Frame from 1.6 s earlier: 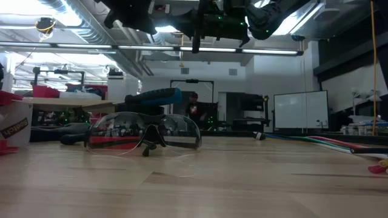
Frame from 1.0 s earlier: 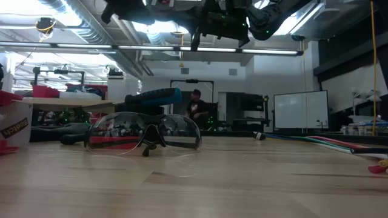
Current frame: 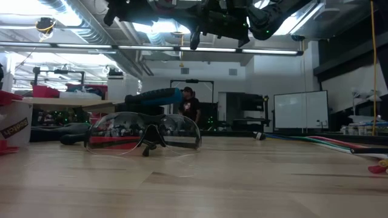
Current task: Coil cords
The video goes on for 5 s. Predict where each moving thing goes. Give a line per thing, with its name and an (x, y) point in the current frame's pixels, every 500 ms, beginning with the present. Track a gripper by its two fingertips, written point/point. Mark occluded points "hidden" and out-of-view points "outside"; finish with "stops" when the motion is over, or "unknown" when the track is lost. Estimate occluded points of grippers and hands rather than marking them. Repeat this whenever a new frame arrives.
red coiled cord: (166, 2) (167, 3) (167, 3) (168, 3) (167, 1) hidden hidden (90, 1) (92, 20) (103, 28) (108, 28)
robot's left gripper: (154, 23)/(158, 19) (154, 21)/(158, 16) (156, 18)/(160, 14) (157, 17)/(159, 15) (158, 13)/(158, 13) (153, 2)/(153, 2) outside outside (77, 29)/(77, 29) (99, 42)/(99, 42) (100, 38)/(100, 38)
robot's right gripper: (169, 13)/(169, 13) (170, 15)/(170, 15) (170, 15)/(170, 15) (171, 13)/(171, 13) (171, 10)/(171, 11) outside/(170, 9) outside/(183, 12) outside outside outside (232, 0)/(227, 13)

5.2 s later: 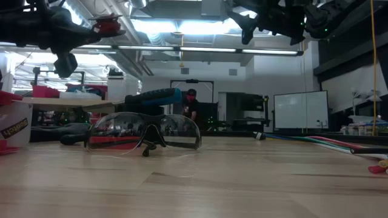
red coiled cord: (108, 27) (113, 57) (105, 76) (97, 95) (92, 117) (94, 122) stops
robot's left gripper: (98, 38)/(98, 38) (106, 62)/(106, 62) (102, 86)/(102, 86) (91, 100)/(91, 100) (83, 123)/(83, 123) (77, 131)/(78, 131) (72, 135)/(81, 131) (78, 130)/(85, 125) (85, 121)/(88, 118) (89, 112)/(90, 111) (95, 74)/(95, 74)
robot's right gripper: (233, 1)/(227, 13) outside/(225, 8) outside outside outside outside outside outside outside outside outside

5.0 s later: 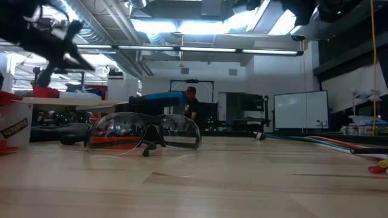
robot's left gripper: (95, 74)/(95, 74) (91, 26)/(91, 26) (98, 36)/(98, 36) (101, 38)/(101, 38) (99, 42)/(98, 42) (99, 47)/(98, 47) stops
robot's right gripper: outside outside outside outside outside outside outside outside/(303, 13) (326, 27)/(310, 41) outside/(334, 13) outside

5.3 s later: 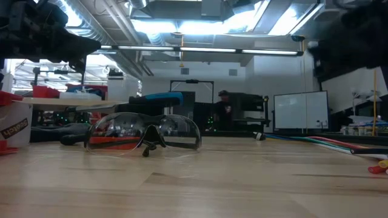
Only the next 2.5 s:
robot's right gripper: (327, 40)/(309, 51) (314, 82)/(302, 86) (307, 88)/(298, 90) (307, 69)/(299, 74) (309, 57)/(301, 63) (309, 57)/(301, 63)

